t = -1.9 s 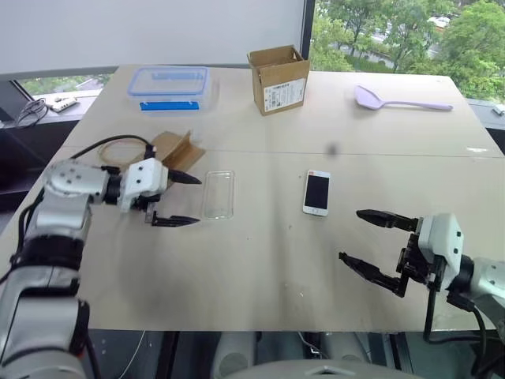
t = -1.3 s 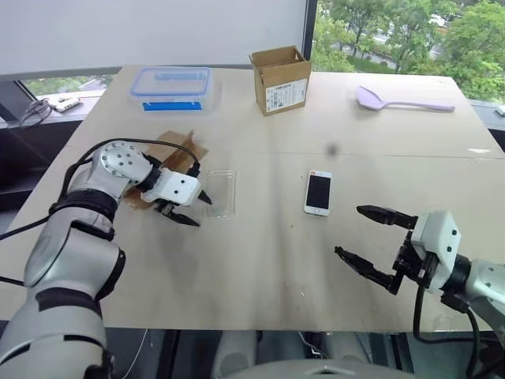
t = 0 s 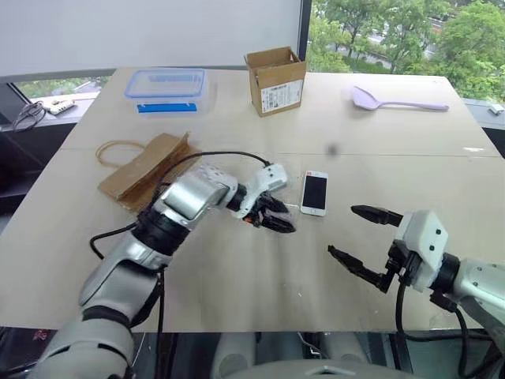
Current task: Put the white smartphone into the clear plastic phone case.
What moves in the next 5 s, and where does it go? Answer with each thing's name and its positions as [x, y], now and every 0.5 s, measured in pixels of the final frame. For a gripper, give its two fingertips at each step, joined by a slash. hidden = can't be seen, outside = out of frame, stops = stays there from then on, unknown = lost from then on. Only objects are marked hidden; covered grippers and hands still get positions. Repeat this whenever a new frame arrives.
white smartphone: [314, 193] [315, 193] [316, 193] [317, 193] [315, 193] [313, 193] [310, 194] [305, 195] [301, 203] [286, 218] [281, 223]
left gripper: [289, 212]/[296, 231] [279, 213]/[285, 230] [274, 223]/[277, 232] [270, 231]/[271, 234] [271, 227]/[271, 245] [261, 216]/[267, 242] [252, 207]/[264, 240] [248, 212]/[262, 245] [239, 216]/[255, 247] [228, 223]/[244, 252] [228, 226]/[245, 254]
right gripper: [350, 208]/[328, 247] [350, 207]/[328, 244] [350, 205]/[327, 239] [349, 201]/[326, 231] [342, 190]/[319, 215] [333, 189]/[309, 202] [324, 188]/[300, 192] [316, 189]/[294, 195] [305, 194]/[291, 209] [283, 204]/[280, 231] [277, 206]/[277, 238]

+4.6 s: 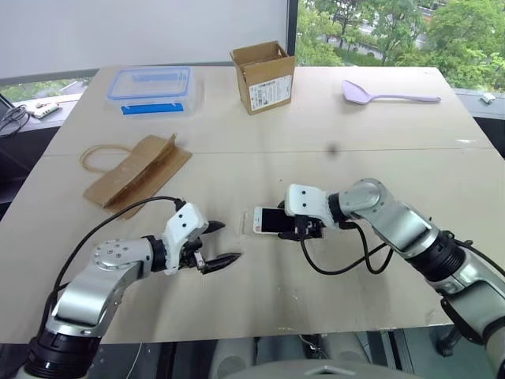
left gripper: [226, 225]/[242, 253] [228, 226]/[245, 255] [232, 228]/[249, 257] [226, 232]/[233, 245] [223, 234]/[224, 236] [223, 235]/[224, 238] [223, 237]/[224, 240] [224, 239]/[224, 242] [231, 233]/[232, 236] [233, 235]/[234, 237] [239, 226]/[240, 229]
right gripper: [279, 206]/[278, 235] [277, 205]/[277, 238] [278, 204]/[277, 239] [269, 207]/[269, 223] [264, 218]/[264, 222] [264, 224]/[264, 228] [264, 231]/[264, 234] [269, 230]/[269, 234] [300, 198]/[299, 201] [298, 191]/[297, 194] [293, 193]/[292, 196]

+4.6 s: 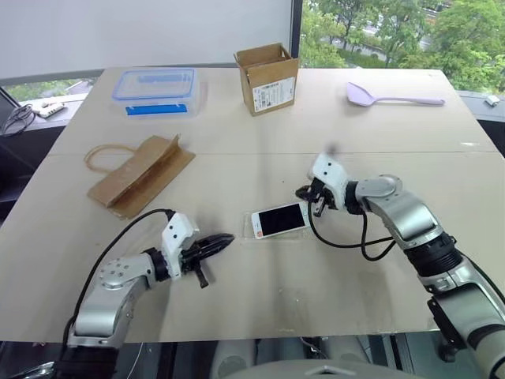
white smartphone: [282, 220] [281, 223] [280, 224] [281, 225] [282, 225] [280, 225] [276, 224] [272, 224] [279, 223] stops
left gripper: [234, 235]/[234, 238] [240, 224]/[241, 227] [238, 218]/[239, 221] [234, 220]/[236, 225] [231, 224]/[236, 232] [231, 223]/[238, 235] [236, 227]/[239, 232] [238, 228]/[239, 231] [246, 226]/[247, 230] stops
right gripper: [296, 191]/[295, 194] [292, 194]/[291, 197] [279, 212]/[279, 215] [278, 217]/[278, 220] [288, 207]/[288, 210] [302, 215]/[302, 218] [303, 225]/[303, 228] [301, 231]/[301, 235] [308, 231]/[308, 234] [320, 223]/[320, 226] [312, 221]/[312, 224]

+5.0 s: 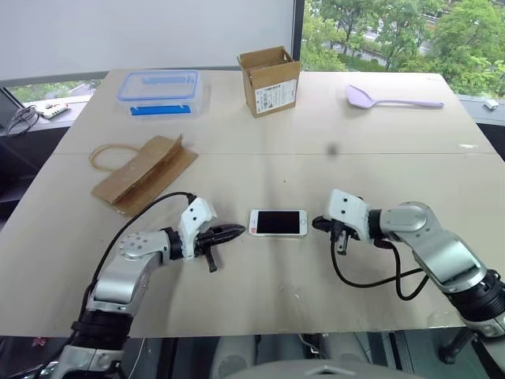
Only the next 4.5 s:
white smartphone: [278, 223] [278, 223] [275, 222] [273, 223] [271, 226] [272, 226] [272, 227] [272, 227] [272, 230] [272, 232]
clear plastic phone case: [278, 223] [278, 223] [275, 223] [273, 224] [271, 227] [272, 227] [272, 227] [272, 228] [272, 230] [272, 232]
left gripper: [245, 227]/[245, 230] [246, 221]/[247, 224] [245, 221]/[246, 224] [243, 223]/[243, 226] [240, 222]/[241, 225] [245, 217]/[246, 220] [251, 221]/[252, 224] [257, 225]/[258, 228] [260, 228]/[261, 231] [261, 230]/[262, 233]
right gripper: [312, 221]/[312, 224] [308, 220]/[307, 223] [305, 220]/[304, 223] [302, 224]/[302, 227] [301, 230]/[301, 234] [306, 223]/[306, 227] [300, 223]/[299, 227] [293, 223]/[293, 227] [290, 226]/[290, 229] [287, 228]/[287, 231]

